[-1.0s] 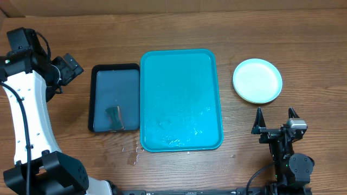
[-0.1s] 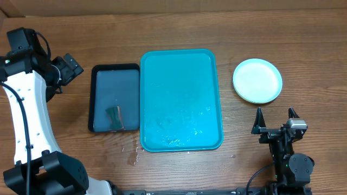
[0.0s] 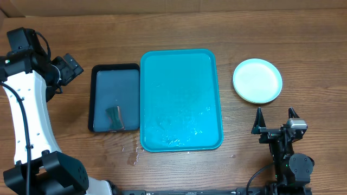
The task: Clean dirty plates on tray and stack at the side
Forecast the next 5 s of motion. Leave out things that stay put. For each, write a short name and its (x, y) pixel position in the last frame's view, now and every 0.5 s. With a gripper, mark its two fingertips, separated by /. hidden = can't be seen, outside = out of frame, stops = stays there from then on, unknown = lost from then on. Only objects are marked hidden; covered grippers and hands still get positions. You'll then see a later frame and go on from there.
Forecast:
robot's left gripper: (56, 91)/(79, 71) (54, 90)/(77, 70) (27, 96)/(56, 71) (21, 119)/(54, 93) (26, 172)/(66, 154) (2, 184)/(49, 180) (21, 133)/(60, 137) (54, 112)/(84, 110) (74, 109)/(100, 105) (90, 118)/(113, 110) (88, 117)/(116, 113)

